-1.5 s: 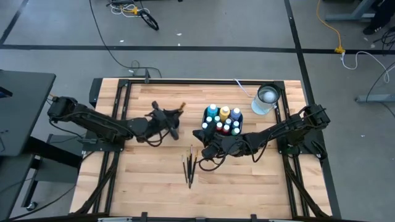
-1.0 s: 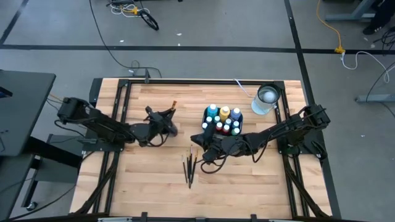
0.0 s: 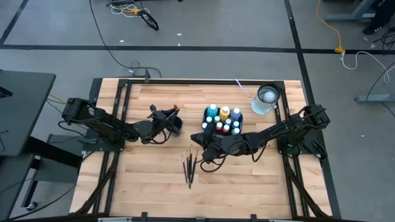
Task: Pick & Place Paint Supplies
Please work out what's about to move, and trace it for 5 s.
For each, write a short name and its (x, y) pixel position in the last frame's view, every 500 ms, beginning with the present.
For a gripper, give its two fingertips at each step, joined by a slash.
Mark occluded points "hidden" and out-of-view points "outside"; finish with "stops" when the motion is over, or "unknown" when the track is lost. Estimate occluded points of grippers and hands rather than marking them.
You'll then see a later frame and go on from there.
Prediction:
wide-tipped paintbrush: (175, 117) (176, 120) (177, 124) stops
black-handled paintbrush: (211, 156) (211, 156) (211, 156) (211, 156) (211, 156) (211, 156) (211, 156) (212, 156) (211, 153) (206, 157) (197, 167)
robot's left gripper: (178, 108)/(179, 109) (177, 108)/(180, 110) (181, 108)/(185, 112) (191, 128)/(193, 133) (190, 140)/(193, 145) (191, 141)/(193, 146) (191, 141)/(193, 146) (191, 141)/(193, 146) (191, 141)/(193, 146) (195, 143)/(196, 148) (199, 147)/(199, 152)
robot's right gripper: (191, 138)/(191, 136) (191, 138)/(191, 136) (190, 145)/(189, 143) (191, 153)/(190, 150) (215, 157)/(214, 154) (225, 150)/(224, 147) (224, 149)/(224, 146) (226, 151)/(226, 148) (226, 149)/(226, 149) (220, 146)/(220, 146) (204, 154)/(203, 154)

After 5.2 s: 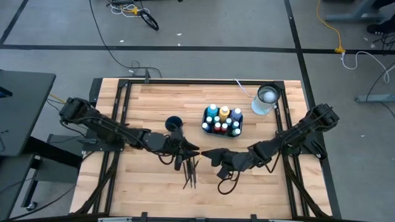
black-handled paintbrush: (193, 171) (192, 167) (192, 164) (191, 159) (189, 153) (187, 147) (184, 141) (183, 137) (183, 138) (181, 134) (180, 132)
robot's left gripper: (199, 149)/(200, 153) (197, 152)/(198, 156) (197, 152)/(198, 156) (197, 150)/(198, 151) (196, 147)/(196, 148) (188, 137)/(188, 138) (187, 135)/(187, 136) (186, 132)/(186, 133) (186, 134)/(187, 135) (185, 129)/(185, 130) (184, 126)/(184, 127)
robot's right gripper: (202, 153)/(202, 153) (202, 150)/(202, 150) (201, 144)/(201, 144) (199, 144)/(199, 144) (208, 134)/(208, 133) (217, 142)/(217, 141) stops

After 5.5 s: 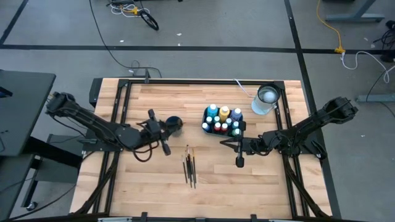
black-handled paintbrush: (177, 128) (173, 124) (170, 121) (169, 121) (170, 123) (173, 121) stops
robot's left gripper: (180, 123)/(180, 124) (176, 117)/(177, 117) (170, 114)/(171, 115) (170, 114)/(171, 116) (170, 116)/(171, 118) (170, 116)/(171, 119) (172, 115)/(173, 119) (168, 128)/(170, 132) (162, 147)/(162, 150) (163, 149)/(163, 152) (163, 151)/(164, 154)
robot's right gripper: (220, 142)/(220, 142) (220, 141)/(220, 140) (222, 141)/(222, 140) (216, 141)/(215, 136) (197, 144)/(197, 137) (195, 145)/(195, 138) (195, 147)/(195, 140) (195, 149)/(195, 142) (196, 152)/(196, 145) (196, 153)/(196, 146) (198, 160)/(196, 154)

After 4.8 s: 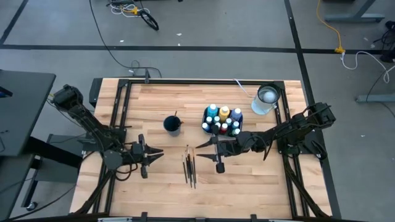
robot's right gripper: (196, 155)/(196, 148) (198, 160)/(196, 153) (198, 160)/(196, 154) (193, 165)/(191, 158) (193, 171)/(190, 165) (195, 163)/(192, 158) (193, 157)/(189, 153) (194, 159)/(190, 155) (190, 160)/(186, 156) (192, 158)/(189, 153) (198, 160)/(195, 156)

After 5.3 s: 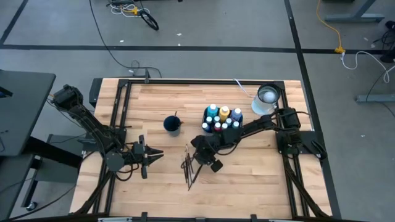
black-handled paintbrush: (201, 168) (201, 168) (202, 168) (202, 168) (202, 168) (201, 166) (198, 166) (194, 169) (185, 174) (180, 177) (176, 178)
thin black paintbrush: (185, 169) (183, 169) (184, 169) (184, 169) (184, 169) (184, 169) (173, 163) (158, 155) (148, 148) (140, 145) (136, 144)
thin black paintbrush: (186, 165) (186, 165) (186, 165) (186, 165) (186, 165) (185, 164) (180, 161) (174, 156) (170, 152) stops
thin black paintbrush: (188, 173) (188, 173) (188, 173) (188, 173) (188, 173) (186, 171) (180, 167) (175, 161) stops
thin black paintbrush: (196, 177) (196, 177) (196, 177) (196, 177) (196, 177) (193, 175) (188, 171) stops
robot's right gripper: (200, 164)/(197, 160) (203, 161)/(200, 156) (216, 164)/(213, 160) (210, 161)/(207, 157) (210, 158)/(207, 153) (212, 157)/(210, 154) (211, 156)/(211, 156) (205, 159)/(205, 159) (193, 159)/(193, 159) (190, 160)/(190, 160) (186, 161)/(186, 161)

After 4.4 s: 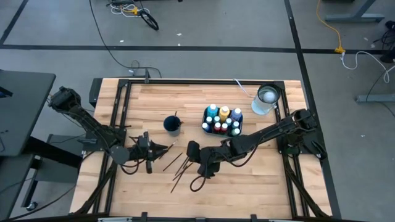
black-handled paintbrush: (181, 176) (177, 178) (174, 178) (171, 176) (169, 175) (169, 168) (167, 161) (169, 157) (170, 154) (171, 153) (172, 143)
thin black paintbrush: (141, 146) (137, 144) (134, 144) stops
robot's left gripper: (168, 147)/(168, 150) (168, 146)/(169, 151) (168, 146)/(169, 151) (172, 147)/(172, 151) (173, 154)/(172, 158) (173, 153)/(172, 156) (174, 151)/(173, 155) (174, 152)/(174, 152) (174, 151)/(174, 151) (175, 149)/(174, 150) (177, 138)/(177, 139)
robot's right gripper: (190, 160)/(190, 160) (189, 160)/(189, 160) (180, 160)/(180, 160) (178, 163)/(178, 163) (177, 156)/(177, 156) (176, 149)/(176, 149) (175, 144)/(175, 144) (174, 144)/(174, 144) (176, 144)/(175, 142) (189, 140)/(189, 139) (199, 132)/(199, 130)

